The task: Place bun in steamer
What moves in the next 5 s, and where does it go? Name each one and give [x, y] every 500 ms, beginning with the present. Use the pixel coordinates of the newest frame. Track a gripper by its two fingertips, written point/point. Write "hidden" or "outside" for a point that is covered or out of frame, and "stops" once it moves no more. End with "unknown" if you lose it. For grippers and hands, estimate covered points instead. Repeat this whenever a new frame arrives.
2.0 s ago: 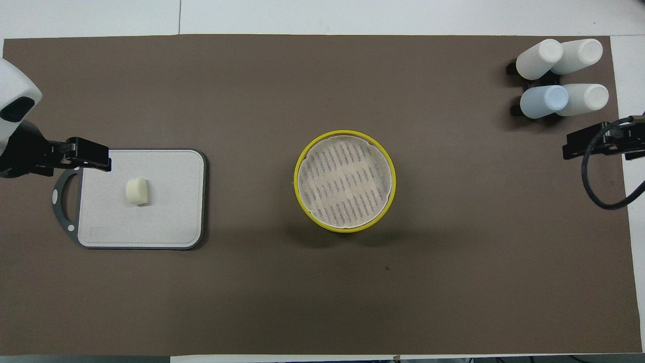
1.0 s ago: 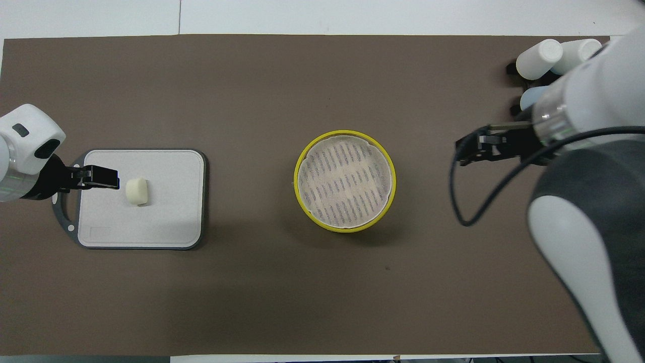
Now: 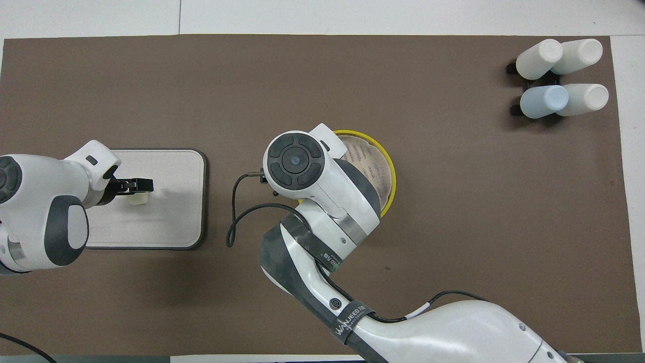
white bun: [137, 191] [137, 191] [137, 191] [135, 180] [143, 162] hidden hidden hidden [324, 177] hidden hidden
yellow-rimmed steamer lid: [345, 180] [345, 180] [345, 180] [389, 165] [470, 145] [567, 156] [580, 165] [576, 167] [537, 160] [414, 165] [377, 167]
robot's left gripper: [146, 186]/[110, 190] [147, 189]/[119, 192] [143, 193]/[129, 195] [137, 180]/[125, 182] [232, 146]/[219, 151] [323, 170]/[310, 175] [331, 174]/[320, 178] [338, 172]/[309, 183] [293, 154]/[254, 170] [170, 148]/[121, 158] [120, 166]/[66, 173]
robot's right gripper: [318, 179]/[278, 178] [306, 193]/[281, 194] [299, 191]/[295, 191] [336, 170]/[331, 171] [479, 151]/[474, 152] [546, 171]/[542, 172] [538, 179]/[534, 181] [538, 179]/[534, 181] [497, 171]/[493, 172] [359, 173]/[355, 174] [306, 177]/[302, 178]

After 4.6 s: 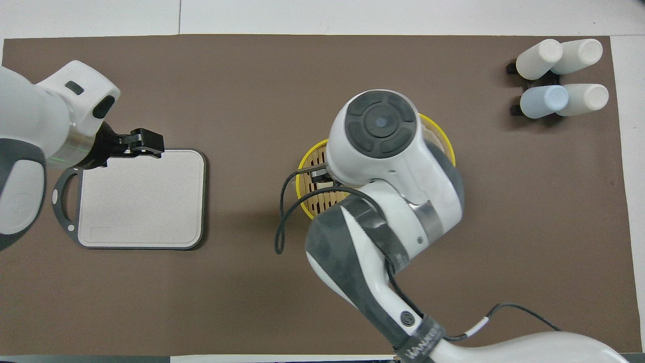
yellow-rimmed steamer lid: [399, 165] [374, 167] [349, 169] [345, 173] [343, 177] stops
robot's left gripper: [157, 151]/[108, 160] [118, 168]/[63, 174] [112, 177]/[58, 183] [113, 175]/[60, 182] stops
robot's right gripper: [345, 174]/[341, 175] [305, 176]/[301, 177] [301, 179]/[298, 179] [295, 184]/[291, 185] [293, 186]/[290, 187] [296, 186]/[292, 187] [298, 188]/[294, 189] [318, 185]/[283, 188] [406, 155]/[359, 151] [573, 157]/[517, 154] [605, 164]/[547, 162]

